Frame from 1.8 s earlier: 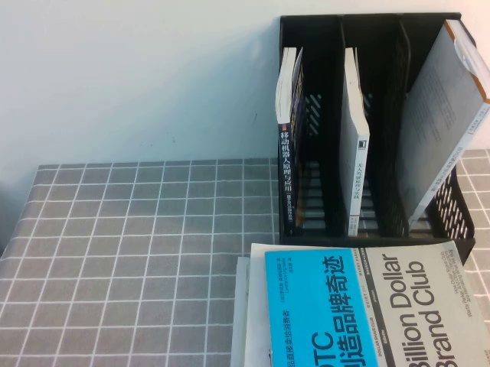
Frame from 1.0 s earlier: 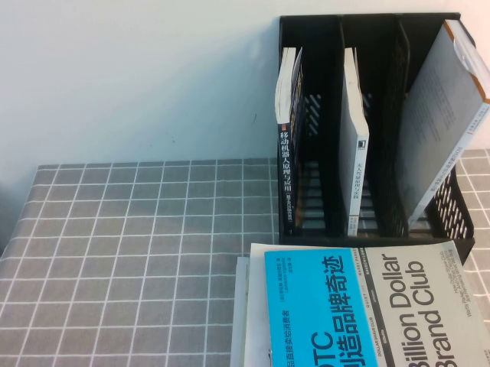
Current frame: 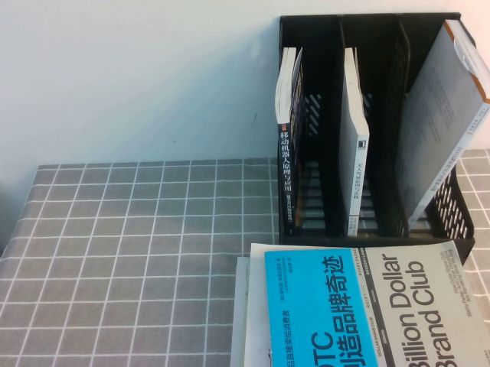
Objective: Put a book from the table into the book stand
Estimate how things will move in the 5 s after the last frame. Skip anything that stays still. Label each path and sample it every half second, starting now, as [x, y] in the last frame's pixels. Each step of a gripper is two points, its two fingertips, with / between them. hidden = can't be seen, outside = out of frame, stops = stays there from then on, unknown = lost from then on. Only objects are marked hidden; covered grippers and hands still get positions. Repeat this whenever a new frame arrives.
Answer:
blue and grey book: [372, 317] [372, 317] [372, 317] [372, 317] [372, 317] [372, 317] [361, 313] [339, 309] [326, 312] [314, 314] [306, 314]
robot's left gripper: outside outside outside outside outside [144, 307]/[144, 307] [165, 271]/[165, 271] [184, 266]/[184, 266] [213, 318]/[227, 292] [215, 337]/[230, 311] [214, 338]/[225, 314]
robot's right gripper: outside outside outside outside outside outside [476, 312]/[476, 312] [444, 296]/[444, 296] [438, 306]/[438, 306] [408, 314]/[408, 314] [396, 316]/[396, 316]

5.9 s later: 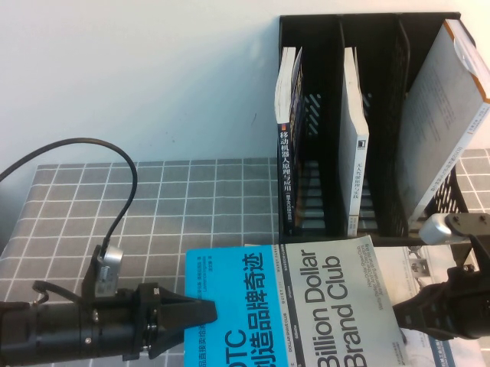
blue and grey book: [292, 314] [283, 283] [268, 187] [256, 99] [244, 79] [269, 111] [276, 110] [261, 77] [282, 127] [295, 160] [296, 165]
thin white book: [354, 141] [354, 141] [354, 141] [355, 140] [355, 140] [361, 141] [380, 143] stops
robot's left gripper: [211, 324]/[216, 314] [209, 306]/[213, 297] [191, 153]/[199, 145] [193, 20]/[204, 11] [184, 25]/[195, 16] [224, 67]/[238, 62] [234, 57]/[250, 53] [224, 11]/[242, 9] [275, 76]/[290, 77] [279, 56]/[320, 59] outside
robot's right gripper: [396, 315]/[396, 315] [412, 318]/[412, 318] [436, 286]/[436, 286] [436, 290]/[436, 290] [435, 290]/[435, 290] [434, 290]/[434, 290] [430, 286]/[430, 286] [428, 286]/[428, 286] [427, 287]/[427, 287] [421, 296]/[421, 296] [344, 260]/[344, 260]

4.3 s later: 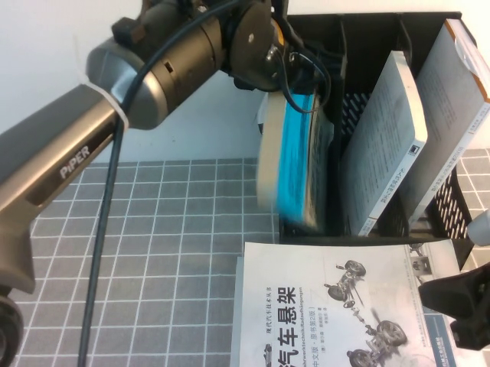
blue and grey book: [295, 157] [295, 164] [296, 165] [302, 138] [308, 137] stops
robot's left gripper: [278, 76]/[311, 78] [277, 29]/[281, 30] outside outside outside [99, 97]/[99, 97] [126, 131]/[126, 131] [143, 150]/[143, 150] [138, 158]/[138, 158] [138, 158]/[138, 159] [20, 211]/[20, 211]
robot's right gripper: [426, 287]/[426, 287] [392, 278]/[392, 278] [273, 269]/[273, 269] [260, 198]/[260, 198] [275, 157]/[275, 157] [303, 253]/[303, 253] outside outside outside outside outside

